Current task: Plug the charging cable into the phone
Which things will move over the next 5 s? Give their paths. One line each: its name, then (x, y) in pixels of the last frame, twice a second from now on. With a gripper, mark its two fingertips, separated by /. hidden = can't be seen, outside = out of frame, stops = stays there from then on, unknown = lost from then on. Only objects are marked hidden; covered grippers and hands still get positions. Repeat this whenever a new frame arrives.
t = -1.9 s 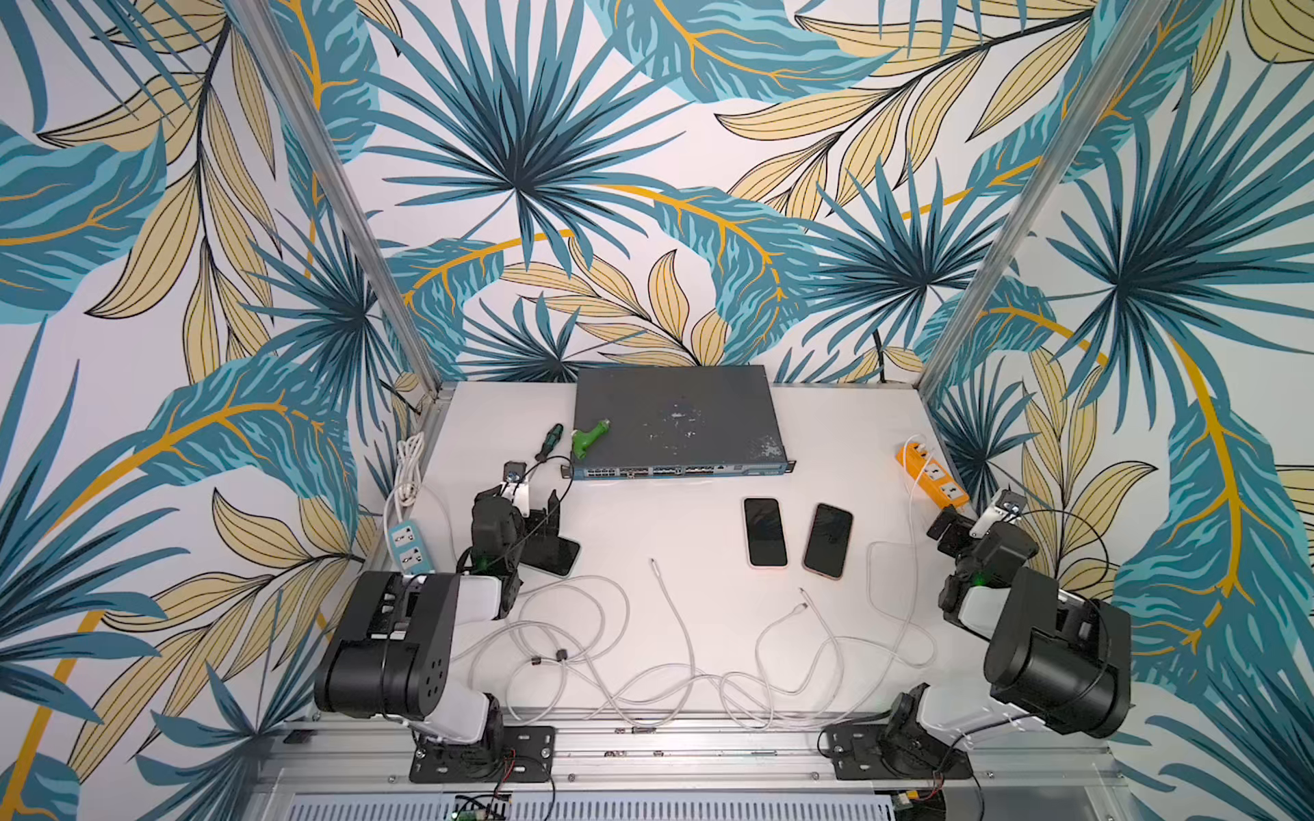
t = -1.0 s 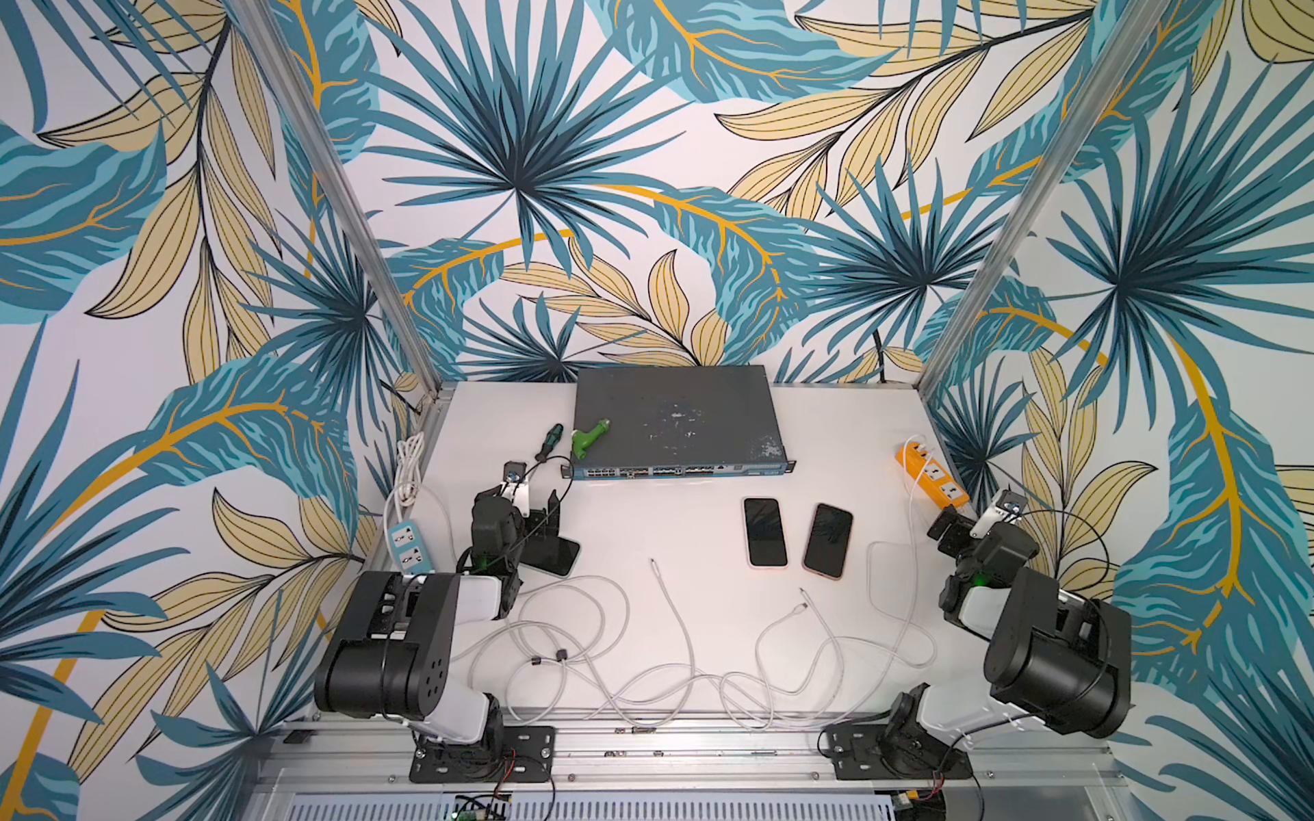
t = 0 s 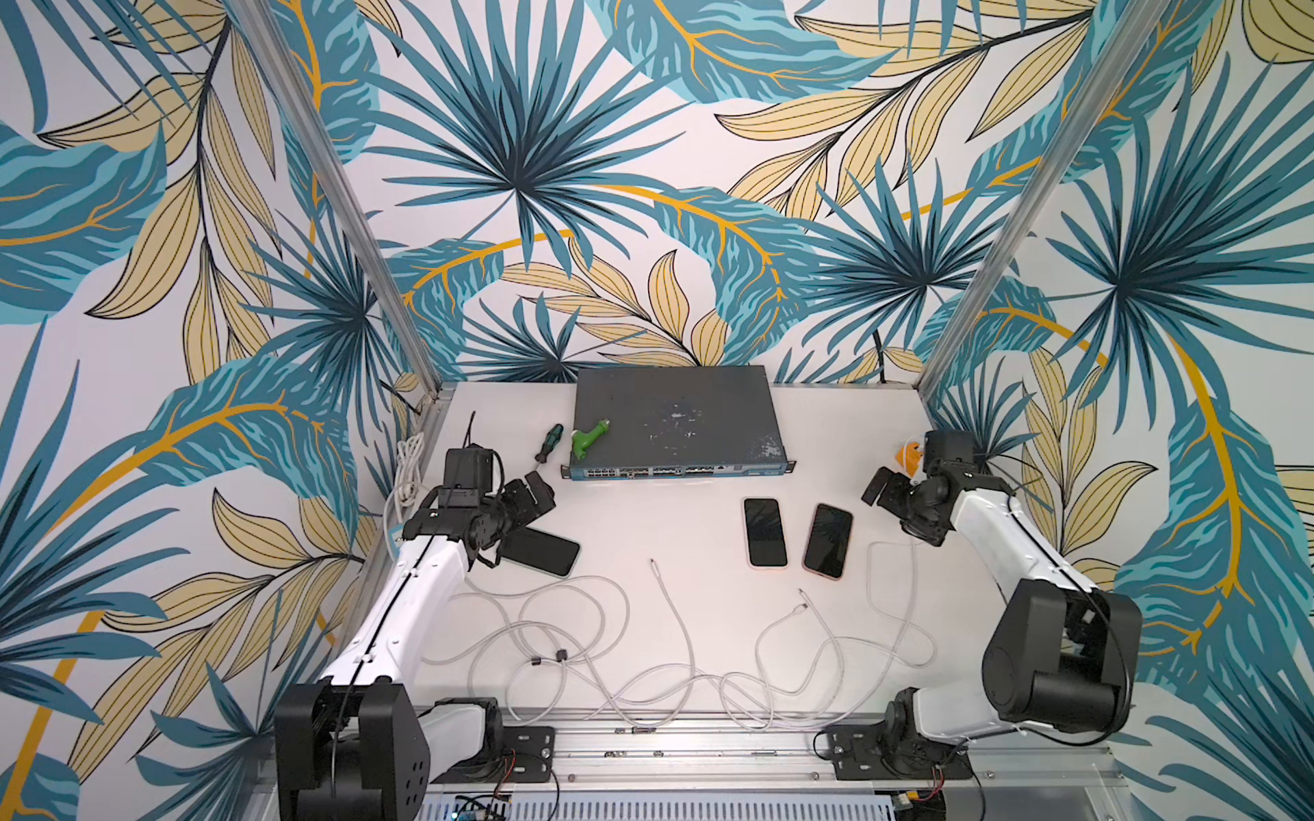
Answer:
phone with pink case: (827, 540) (827, 540) (827, 540) (827, 540) (825, 516) (811, 495) (789, 498) (778, 495) (766, 488) (764, 466) (769, 457)
left gripper: (530, 474)/(552, 501) (556, 495)/(575, 523) (565, 505)/(579, 534) (569, 509)/(585, 538) (627, 503)/(645, 535) (731, 488)/(743, 519) (766, 483)/(768, 508) (773, 480)/(771, 497) (756, 480)/(753, 491) (758, 468)/(756, 476) (756, 459)/(756, 468)
right gripper: (862, 499)/(883, 468) (821, 511)/(836, 480) (805, 517)/(848, 530) (809, 515)/(850, 525) (806, 492)/(846, 502) (795, 470)/(831, 480) (778, 470)/(814, 485) (775, 463)/(806, 477) (788, 427)/(803, 429) (782, 437)/(795, 445) (779, 429)/(788, 437)

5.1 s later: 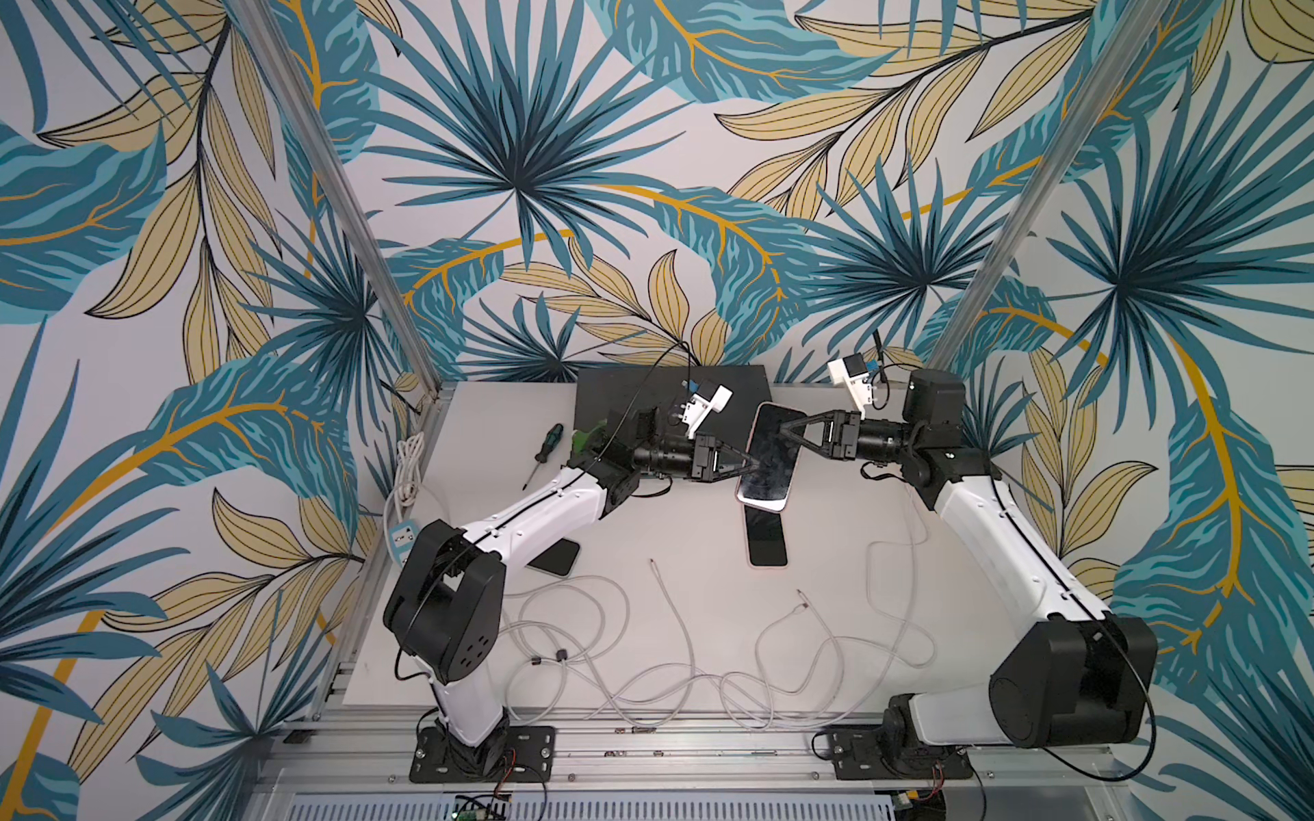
phone with pink case: (770, 456) (770, 458) (770, 462) (698, 453) (662, 474) (656, 494) (653, 496) (653, 497) (654, 487) (671, 420) (691, 388)
white charging cable: (829, 649) (829, 649) (829, 649) (829, 649) (829, 649) (829, 649) (829, 649) (829, 649) (822, 639) (805, 617) (796, 605)
left gripper: (756, 458)/(756, 466) (768, 445)/(764, 456) (766, 449)/(762, 460) (694, 447)/(691, 455) (658, 470)/(656, 478) (652, 490)/(650, 498) (649, 492)/(647, 500) (649, 493)/(647, 501) (650, 484)/(648, 492) (671, 418)/(669, 427) (693, 385)/(689, 395)
right gripper: (778, 427)/(786, 435) (776, 425)/(784, 433) (778, 429)/(786, 437) (807, 452)/(824, 469) (802, 530)/(818, 523) (784, 590)/(798, 570) (789, 596)/(811, 593) (796, 599)/(810, 599) (785, 555)/(792, 559) (748, 508)/(752, 514) (722, 494)/(726, 500)

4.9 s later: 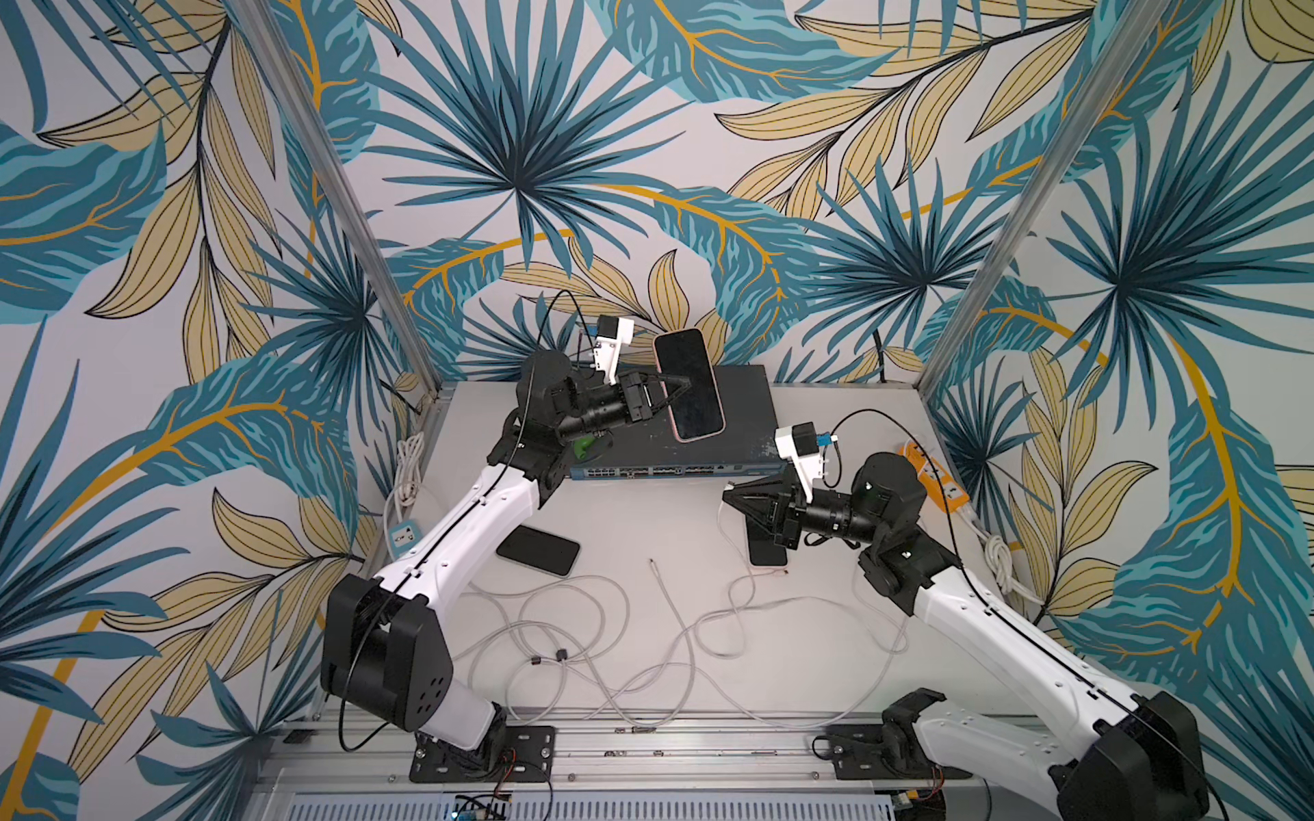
phone with pink case: (690, 384) (698, 402) (700, 413) (702, 413) (706, 417) (706, 417) (705, 418) stops
left gripper: (692, 382)/(688, 392) (698, 398)/(694, 408) (696, 408)/(692, 419) (700, 410)/(696, 421) (704, 413)/(700, 423) (704, 413)/(700, 423) (703, 414)/(699, 424) (706, 415)/(702, 425) stops

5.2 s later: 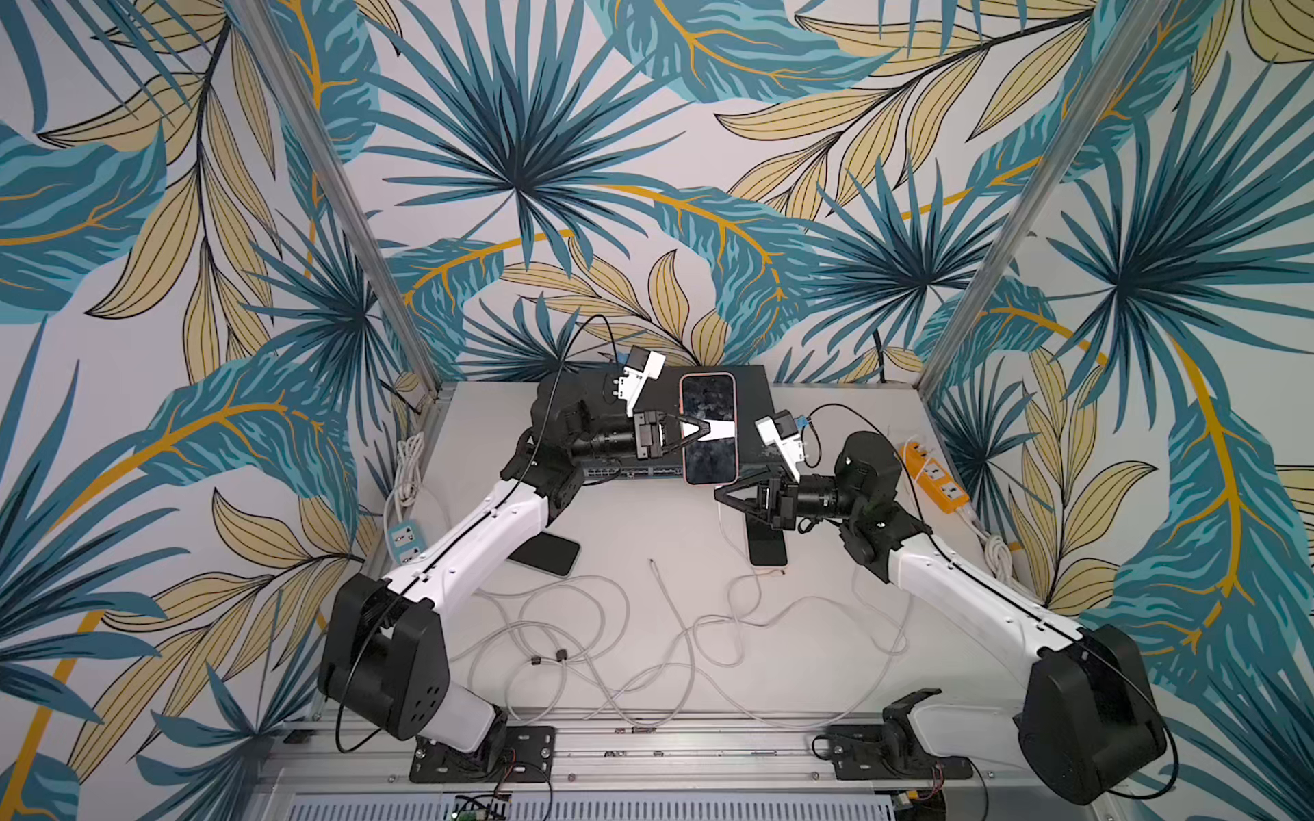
phone with pink case: (708, 429) (680, 435) (673, 443) (671, 447) (657, 452) (621, 445) stops
left gripper: (708, 425)/(704, 435) (680, 433)/(677, 443) (673, 441)/(671, 452) (669, 445)/(667, 456) (655, 449)/(653, 460) (621, 443)/(619, 454) stops
right gripper: (714, 493)/(717, 499) (721, 501)/(723, 507) (704, 486)/(706, 493) (708, 509)/(723, 515) (700, 521)/(717, 527) (691, 532)/(707, 539) (685, 536)/(702, 543) stops

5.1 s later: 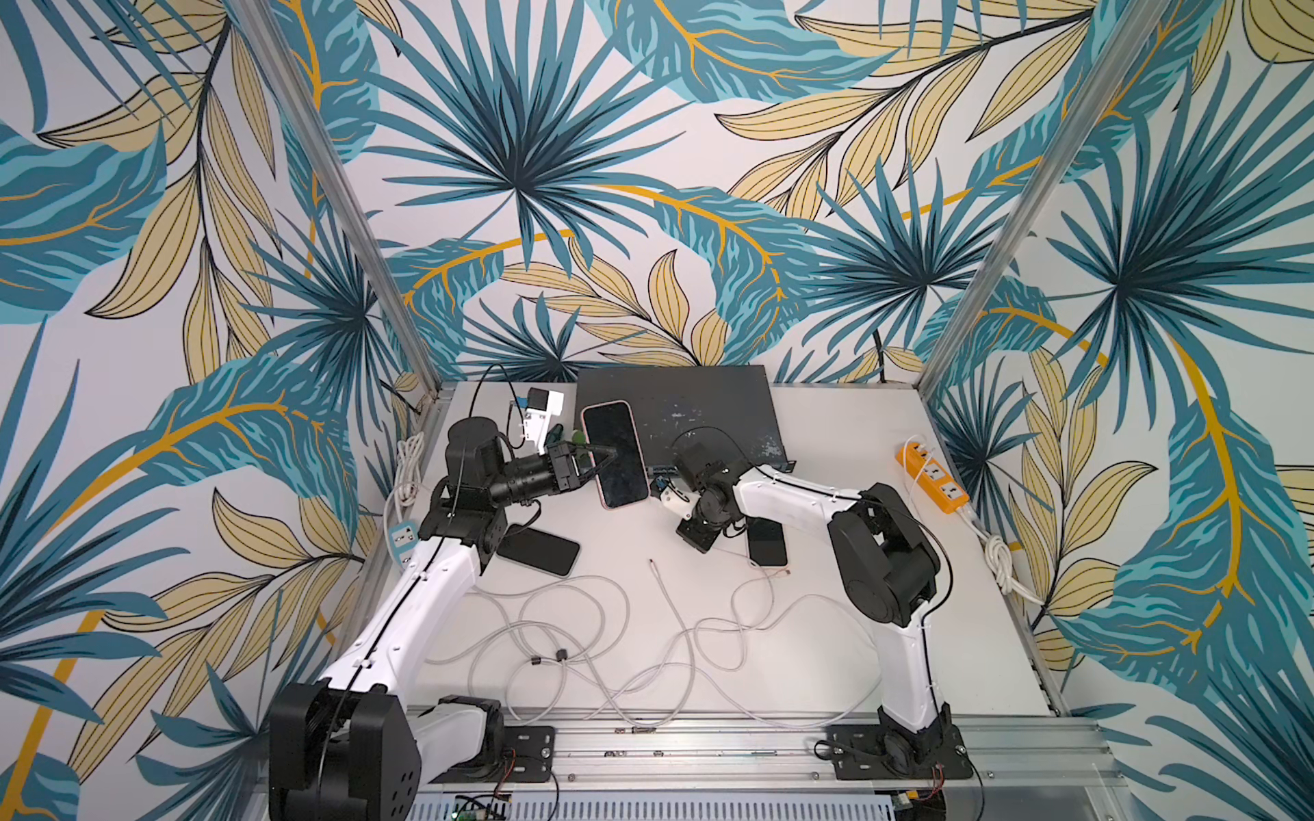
phone with pink case: (616, 454) (628, 431) (641, 408) (653, 386) (655, 390) (657, 393) (657, 397) (657, 401) (657, 405) (663, 428) (679, 478)
left gripper: (616, 452)/(614, 462) (628, 429)/(626, 439) (639, 406)/(637, 417) (651, 384)/(649, 394) (652, 385)/(650, 396) (655, 389)/(653, 399) (655, 393)/(653, 404) (655, 399)/(653, 409) (656, 403)/(654, 413) (663, 425)/(661, 435) (677, 472)/(675, 482)
right gripper: (690, 540)/(696, 546) (687, 517)/(692, 523) (684, 493)/(688, 499) (682, 470)/(684, 476) (675, 467)/(677, 473) (673, 468)/(676, 474) (673, 472)/(676, 478) (674, 474)/(676, 480) (675, 474)/(677, 480) (691, 478)/(696, 487) (736, 487)/(746, 502)

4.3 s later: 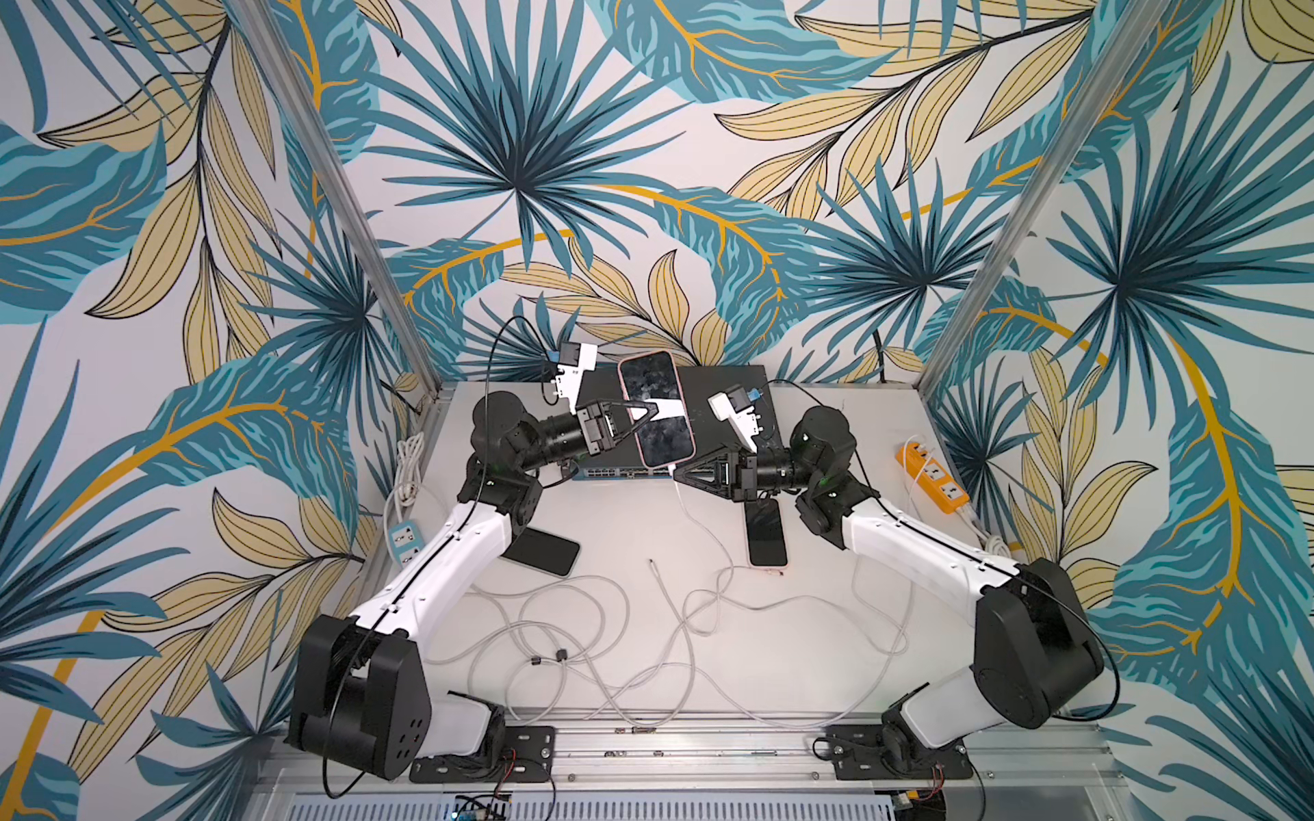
phone with pink case: (657, 408) (673, 458) (689, 507) (687, 525) stops
black phone with pale rim: (764, 532) (764, 532) (764, 532) (764, 532) (764, 532) (764, 532) (763, 532) (762, 532) (751, 488) (731, 493) (725, 493)
left gripper: (657, 406)/(655, 417) (671, 453)/(669, 463) (685, 500)/(683, 510) (688, 512)/(684, 526) (661, 484)/(666, 514) (643, 481)/(650, 519) (642, 483)/(648, 522) (647, 486)/(651, 525) (686, 464)/(696, 486) (708, 462)/(710, 484) (721, 476)/(719, 491)
right gripper: (673, 474)/(676, 480) (718, 483)/(726, 496) (763, 493)/(776, 512) (779, 519)/(796, 505) (777, 516)/(786, 490) (747, 516)/(785, 516) (740, 525)/(784, 531) (741, 534)/(782, 538) (735, 511)/(774, 509) (714, 517)/(753, 515) (710, 515)/(749, 513)

